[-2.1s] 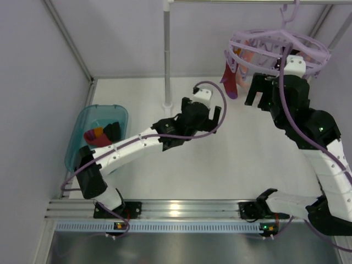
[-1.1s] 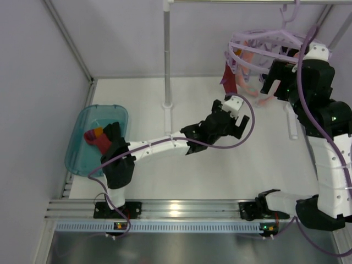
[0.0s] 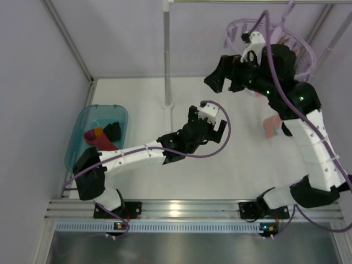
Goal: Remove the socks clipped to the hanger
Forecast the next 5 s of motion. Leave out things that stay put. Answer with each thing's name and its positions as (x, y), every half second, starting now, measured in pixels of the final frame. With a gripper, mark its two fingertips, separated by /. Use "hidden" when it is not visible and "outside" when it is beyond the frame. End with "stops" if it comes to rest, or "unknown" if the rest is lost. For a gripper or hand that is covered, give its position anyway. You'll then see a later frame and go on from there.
purple round clip hanger: (271, 48) (267, 45) stops
pink patterned sock: (275, 102) (272, 110) (273, 99) (276, 96) (275, 95) (278, 92) (269, 98) (266, 99) (258, 106) (255, 106) (254, 107)
pink patterned sock: (278, 99) (275, 96) (277, 94) (278, 92) (279, 92) (282, 90) (277, 91) (277, 93) (278, 95) (278, 95) (281, 95)
black sock: (287, 113) hidden (282, 109) hidden hidden (284, 100) hidden (281, 111) hidden hidden (271, 102)
maroon sock with orange cuff: (281, 63) hidden (278, 67) (278, 67) (278, 66) (280, 66) (278, 66) hidden (279, 73) hidden hidden
robot's left gripper: (203, 117)/(222, 126) (229, 109)/(246, 122) (245, 105)/(257, 121) (254, 118)/(267, 132) (265, 110)/(282, 121) (267, 117)/(267, 117) (255, 121)/(256, 121) (251, 125)/(251, 125) (245, 122)/(246, 122) (242, 123)/(243, 123) (242, 123)/(242, 123)
robot's right gripper: (205, 80)/(225, 75) (250, 79)/(278, 82) (255, 82)/(284, 85) (260, 82)/(289, 87) (260, 87)/(288, 92) (266, 85)/(295, 91) (257, 96)/(278, 99) (266, 90)/(280, 94) (271, 85)/(281, 88) (270, 81)/(278, 84) (264, 81)/(272, 84)

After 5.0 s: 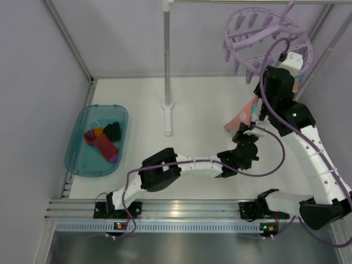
pink patterned sock: (254, 107) (255, 106) (255, 108) (255, 110) (247, 114) (208, 125) (164, 114) (126, 117) (119, 126) (119, 128) (120, 130)
black sock: (271, 102) hidden hidden hidden hidden hidden hidden hidden hidden hidden (289, 99)
robot's left gripper: (242, 123)/(243, 123) (243, 124)/(243, 124) (245, 126)/(245, 126) (245, 127)/(245, 127) (245, 127)/(245, 127) (204, 123)/(204, 123) (165, 102)/(165, 102) (101, 108)/(101, 108) (95, 128)/(113, 118) (118, 109)/(139, 101) (119, 116)/(139, 110)
robot's right gripper: (264, 81)/(272, 84) (263, 80)/(274, 84) (262, 82)/(272, 85) (264, 80)/(273, 83) (269, 79)/(270, 80) (264, 78)/(274, 81) (256, 79)/(282, 85) (257, 80)/(283, 86) (255, 86)/(281, 91) (272, 68)/(300, 77) (269, 71)/(297, 80)

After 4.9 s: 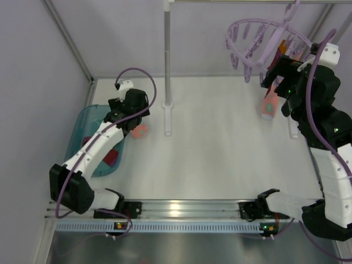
purple round clip hanger: (272, 49) (272, 48) (272, 48) (272, 48) (272, 48) (272, 48) (268, 45) (267, 44) stops
pink patterned sock: (120, 130) (120, 130) (115, 127) (108, 133) (103, 138) stops
pink patterned sock: (278, 89) (278, 89) (279, 88) (279, 89) (279, 89) (279, 90) (279, 91) (280, 94) (280, 99) stops
black sock: (289, 99) (288, 98) (289, 99) (289, 100) (288, 100) (286, 101) (273, 100) (259, 100) (264, 100) (263, 104) (257, 105)
maroon sock with orange cuff: (274, 68) (274, 69) (275, 69) (276, 71) (276, 72) (277, 73) (281, 76) (282, 79) (283, 81) (281, 82) (283, 80)
robot's left gripper: (120, 114)/(140, 109) (117, 124)/(130, 120) (110, 123)/(110, 123) (83, 123)/(83, 123) (83, 132)/(98, 119) (115, 114)/(134, 104) (136, 113)/(155, 107) (160, 109)/(181, 110) (226, 103)/(240, 114) (259, 105)/(272, 116) (252, 112)/(252, 112)
robot's right gripper: (270, 71)/(297, 80) (269, 74)/(297, 82) (270, 75)/(298, 82) (269, 73)/(297, 80) (268, 69)/(296, 77) (262, 51)/(291, 58) (229, 67)/(253, 68) (221, 53)/(244, 53) (259, 56)/(287, 60) (263, 76)/(290, 81) (254, 94)/(279, 99)

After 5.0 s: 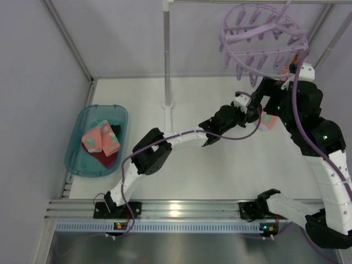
purple round clip hanger: (265, 42) (270, 48) (266, 44) stops
pink patterned sock: (277, 99) (285, 99) (283, 100) (284, 101) (283, 101) (284, 98) (284, 98) (283, 100) stops
black sock: (257, 104) (258, 107) (253, 105) (254, 106) (254, 108) (257, 111) (258, 112) (253, 118) (194, 124) (143, 101) (113, 119)
maroon sock with orange cuff: (283, 80) hidden hidden (286, 87) (283, 88) (282, 88) (283, 88) (283, 87) (283, 87) (282, 87) hidden
robot's left gripper: (252, 112)/(252, 112) (255, 118)/(255, 118) (243, 114)/(243, 114) (243, 115)/(243, 115) (244, 116)/(244, 116) (248, 118)/(248, 118) (248, 119)/(248, 119) (245, 121)/(245, 121) (194, 113)/(194, 113) (119, 102)/(120, 102) (95, 124)/(96, 124)
robot's right gripper: (254, 94)/(279, 99) (258, 86)/(277, 92) (270, 82)/(283, 87) (268, 82)/(277, 85) (265, 78)/(277, 81) (264, 82)/(274, 85) (269, 81)/(276, 83) (271, 82)/(273, 82) (271, 80)/(272, 80) (257, 77)/(280, 84) (259, 78)/(283, 85)

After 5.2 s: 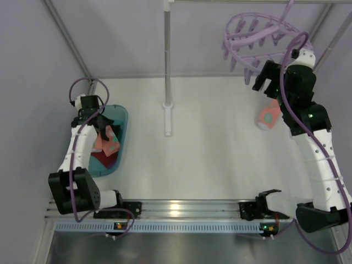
purple round clip hanger: (268, 46) (268, 46) (268, 46) (264, 46) (248, 43) (249, 46) (249, 46) (246, 42) (249, 41) (250, 44) (250, 46)
pink patterned sock: (281, 99) (281, 99) (281, 99) (279, 100) (269, 104) (264, 107) (266, 100) (262, 101) (264, 104) (265, 107) (266, 108)
black sock: (103, 124) (109, 126) (112, 125) stops
maroon sock with orange cuff: hidden (282, 87) (282, 87) (281, 87) (272, 90) (263, 95) (274, 84) (260, 86) (274, 92) hidden hidden
robot's left gripper: (98, 128)/(99, 127) (93, 138)/(107, 125) (105, 114)/(122, 102) (157, 115)/(177, 113) (185, 122)/(206, 127) (192, 123)/(212, 130) (194, 125)/(214, 132) (194, 125)/(213, 132) (187, 124)/(207, 131) (185, 124)/(205, 131) (197, 124)/(217, 133)
robot's right gripper: (259, 78)/(283, 85) (262, 77)/(287, 84) (277, 56)/(304, 66) (252, 64)/(276, 69) (209, 63)/(231, 63) (238, 52)/(264, 56) (264, 73)/(289, 82) (251, 78)/(269, 83) (229, 81)/(241, 84) (207, 73)/(220, 74) (234, 67)/(253, 69)

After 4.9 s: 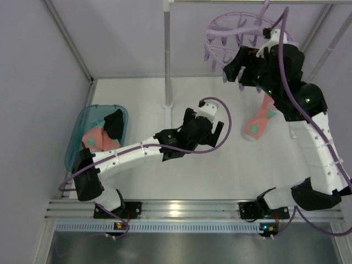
purple round clip hanger: (250, 47) (249, 44) (249, 45) (249, 45) (240, 41) (245, 41) (247, 41) (246, 41) stops
pink patterned sock: (266, 109) (266, 105) (268, 104) (266, 104) (246, 110) (244, 109) (243, 112) (243, 112) (242, 113) (239, 115) (235, 117)
maroon sock with orange cuff: hidden (266, 90) hidden (267, 89) (262, 97) (261, 104) (261, 108) (261, 107) (261, 106) (261, 106) (268, 112)
robot's left gripper: (195, 123)/(215, 132) (203, 124)/(222, 134) (205, 123)/(223, 134) (205, 123)/(223, 134) (205, 122)/(223, 134) (216, 116)/(232, 130) (212, 97)/(224, 109) (229, 104)/(238, 118) (242, 110)/(243, 112) (238, 120)/(238, 121) (230, 123)/(230, 124)
robot's right gripper: (225, 68)/(243, 70) (289, 75)/(307, 85) (294, 72)/(307, 84) (289, 71)/(300, 83) (261, 80)/(272, 89) (257, 79)/(268, 86) (256, 80)/(267, 87) (257, 80)/(268, 86) (258, 80)/(270, 87) (253, 83)/(268, 86) (251, 82)/(263, 83)

